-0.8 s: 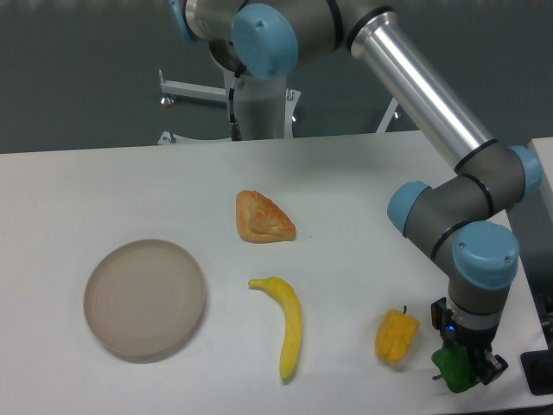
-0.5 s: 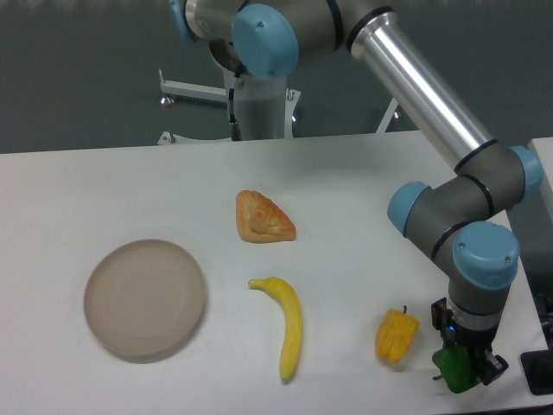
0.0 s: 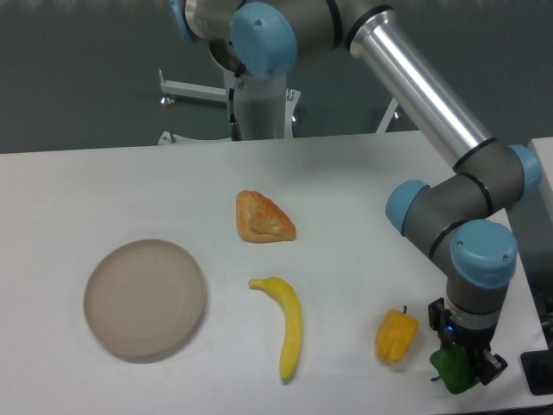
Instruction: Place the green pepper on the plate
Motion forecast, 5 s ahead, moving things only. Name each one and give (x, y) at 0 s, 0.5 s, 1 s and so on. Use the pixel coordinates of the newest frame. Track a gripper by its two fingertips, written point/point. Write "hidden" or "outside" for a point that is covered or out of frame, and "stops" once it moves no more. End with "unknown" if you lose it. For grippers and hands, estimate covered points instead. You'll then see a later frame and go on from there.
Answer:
green pepper: (456, 367) (397, 342) (337, 316) (232, 300) (162, 295) (141, 295) (136, 297) (136, 298) stops
gripper: (470, 375)/(454, 357) (437, 356)/(421, 339) (345, 316)/(329, 301) (231, 297)/(215, 286) (159, 294)/(142, 285) (149, 296)/(133, 286) (142, 298)/(127, 288) (142, 300)/(128, 289) (143, 300)/(129, 290) (144, 301)/(129, 290) (153, 305)/(125, 285)

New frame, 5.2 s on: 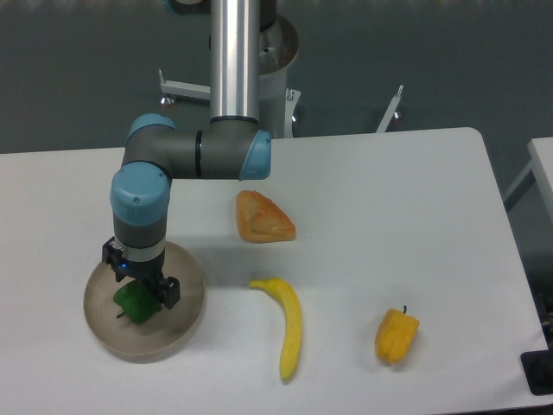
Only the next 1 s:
gripper: (156, 305)/(122, 281) (183, 298)/(145, 271) (267, 288)/(229, 261)

